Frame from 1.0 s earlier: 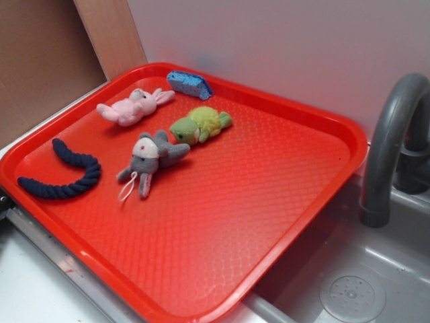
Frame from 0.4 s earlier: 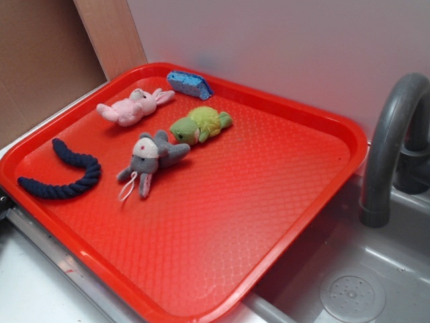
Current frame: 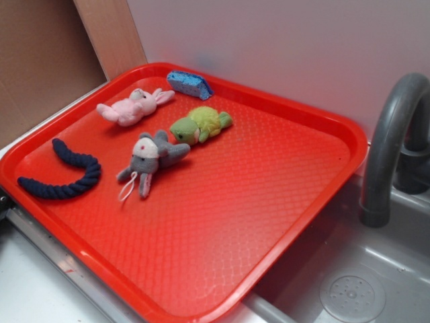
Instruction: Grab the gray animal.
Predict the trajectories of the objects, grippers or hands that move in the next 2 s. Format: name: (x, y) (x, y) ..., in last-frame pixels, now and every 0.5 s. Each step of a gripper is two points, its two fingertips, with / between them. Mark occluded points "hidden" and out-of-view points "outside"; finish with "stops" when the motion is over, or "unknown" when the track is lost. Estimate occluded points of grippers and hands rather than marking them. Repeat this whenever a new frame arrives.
robot's right gripper: outside (34, 26)/(64, 27) (108, 86)/(142, 88) (137, 135)/(169, 147) (141, 145)/(166, 156)

